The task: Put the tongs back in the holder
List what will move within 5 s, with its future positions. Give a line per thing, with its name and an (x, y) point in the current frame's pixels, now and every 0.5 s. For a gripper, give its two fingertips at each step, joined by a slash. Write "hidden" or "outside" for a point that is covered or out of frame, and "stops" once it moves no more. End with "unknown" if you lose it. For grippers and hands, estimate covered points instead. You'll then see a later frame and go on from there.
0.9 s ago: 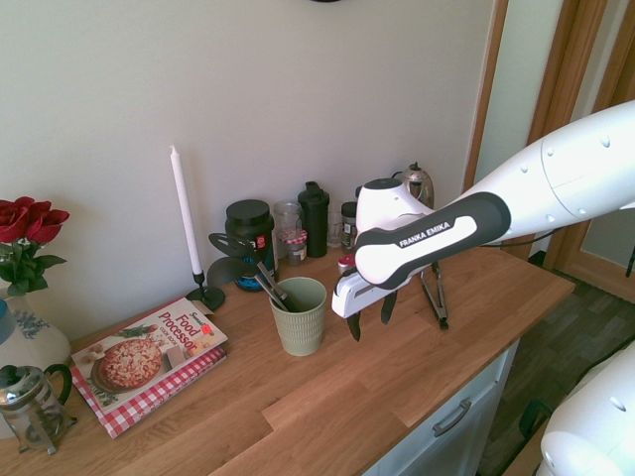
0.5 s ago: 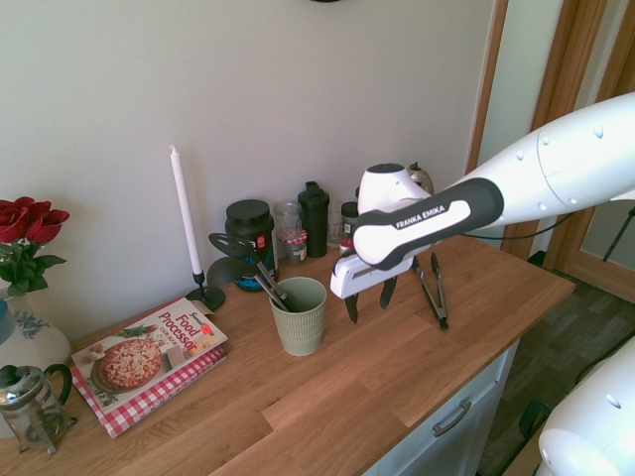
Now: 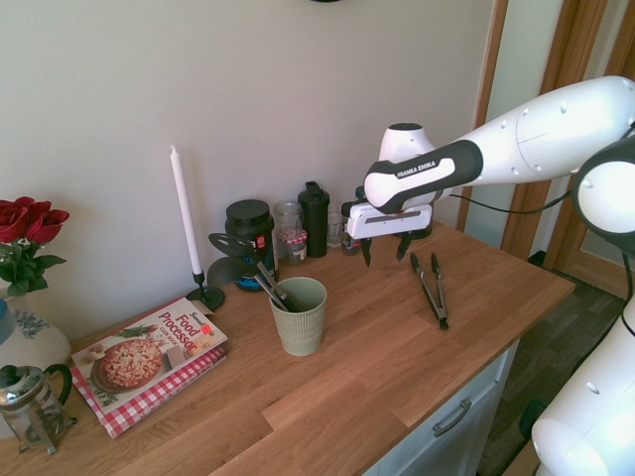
metal tongs with black tips: (433, 289) (433, 289) (433, 289) (433, 289) (428, 290) (420, 288) (409, 258) (352, 218) (310, 217) (295, 234) (295, 251)
robot gripper: (368, 266)/(399, 261) (400, 271)/(431, 271) (401, 277)/(428, 276) (401, 282)/(423, 280) (407, 285)/(417, 283) (407, 282)/(411, 281) (392, 250)/(396, 249) (335, 199)/(339, 198) (292, 195)/(298, 193) (277, 215)/(283, 213) (278, 233)/(284, 230)

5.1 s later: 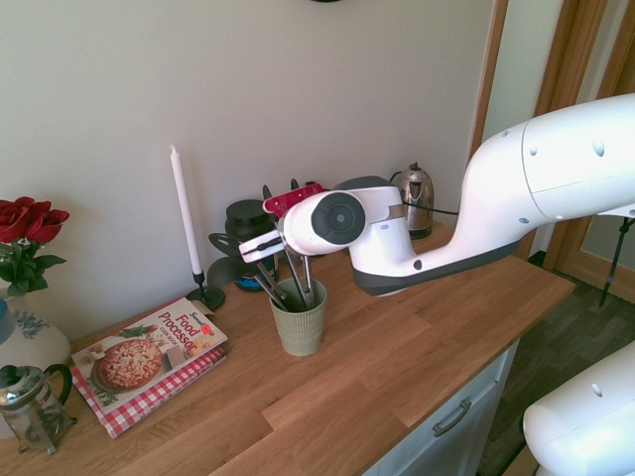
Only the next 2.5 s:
metal tongs with black tips: (295, 253) (295, 265) (291, 267) stops
robot gripper: (278, 235)/(284, 232) (277, 250)/(283, 247) (269, 253)/(295, 243) (291, 263)/(325, 247) (348, 281)/(376, 262) (378, 292)/(403, 270)

